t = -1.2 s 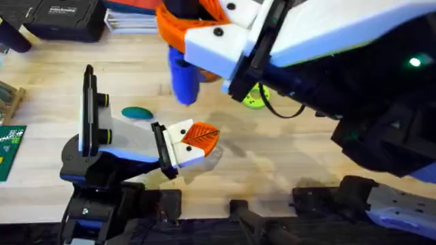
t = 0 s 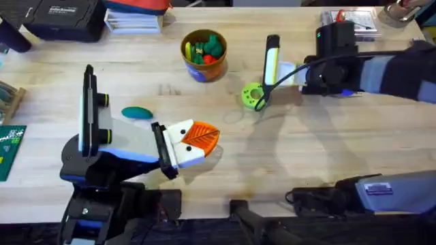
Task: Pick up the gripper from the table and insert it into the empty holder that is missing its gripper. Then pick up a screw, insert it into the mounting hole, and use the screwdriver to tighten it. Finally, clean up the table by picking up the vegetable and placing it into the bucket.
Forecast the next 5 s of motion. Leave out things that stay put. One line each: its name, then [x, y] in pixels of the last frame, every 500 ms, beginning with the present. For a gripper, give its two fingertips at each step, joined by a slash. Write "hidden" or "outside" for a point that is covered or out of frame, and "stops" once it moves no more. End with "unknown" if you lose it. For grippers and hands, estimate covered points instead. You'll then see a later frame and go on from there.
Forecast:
green toy cucumber: [137, 113] [137, 113] [137, 113] [137, 113] [137, 113] [137, 113] [137, 113] [139, 109] [146, 86] [172, 44] [194, 42]
left gripper: [219, 130]/[220, 133] [219, 130]/[220, 133] [219, 130]/[220, 133] [212, 116]/[226, 145] [177, 88]/[208, 109] [112, 81]/[162, 76] [100, 106]/[159, 85] [125, 113]/[153, 92] [136, 89]/[156, 76] [162, 45]/[179, 36] [178, 40]/[205, 27]
right gripper: [316, 87]/[319, 73] [303, 96]/[313, 62] [295, 80]/[314, 48] [275, 82]/[308, 48] [264, 79]/[299, 57] [261, 76]/[297, 57] [260, 80]/[294, 62] [256, 84]/[289, 65] [254, 80]/[287, 64] stops

